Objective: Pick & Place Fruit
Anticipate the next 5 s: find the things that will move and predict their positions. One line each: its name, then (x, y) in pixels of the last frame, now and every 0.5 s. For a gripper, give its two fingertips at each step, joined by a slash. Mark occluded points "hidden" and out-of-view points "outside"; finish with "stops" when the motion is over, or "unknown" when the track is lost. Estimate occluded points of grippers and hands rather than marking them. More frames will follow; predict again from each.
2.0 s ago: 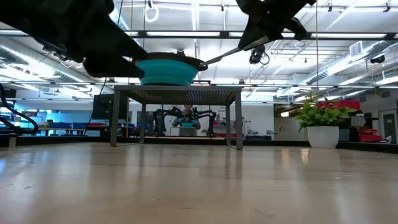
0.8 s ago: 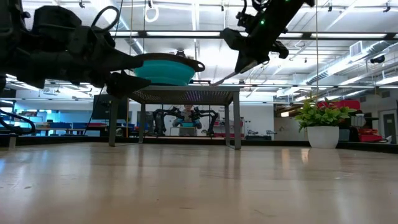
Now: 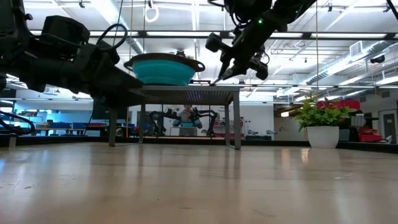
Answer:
metal spoon: (225, 75) (215, 79) (215, 80) hidden hidden hidden hidden hidden hidden hidden hidden
robot's left gripper: (149, 100)/(144, 85) (137, 112)/(124, 100) (134, 114)/(117, 98) (133, 115)/(115, 98) (131, 119)/(113, 103) (127, 120)/(105, 102) (138, 96)/(117, 73) (141, 78)/(131, 64) (135, 50)/(135, 49) (126, 41)/(125, 41) (118, 57)/(118, 57)
robot's right gripper: (219, 77)/(222, 79) (209, 78)/(212, 80) (212, 85)/(215, 87) (208, 86)/(215, 90) (202, 85)/(210, 89) (206, 60)/(213, 65) (208, 56)/(212, 60) (241, 60)/(241, 60) (281, 48)/(281, 48) (302, 70)/(302, 70) (307, 81)/(307, 81)

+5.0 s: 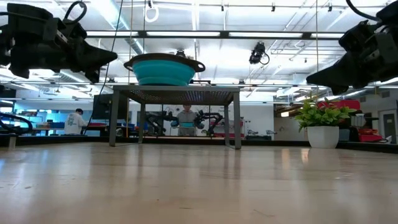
robot's left gripper: (118, 57)/(118, 57) (114, 67)/(114, 67) (113, 72)/(113, 71) (105, 56)/(105, 56) (106, 64)/(106, 64) (110, 63)/(110, 63) stops
robot's right gripper: (307, 81)/(307, 81) (308, 83)/(308, 83) (308, 83)/(308, 83) (309, 83)/(309, 83) (309, 82)/(309, 82) (306, 73)/(306, 73) (306, 76)/(306, 76) (306, 81)/(306, 81) (304, 83)/(304, 83) stops

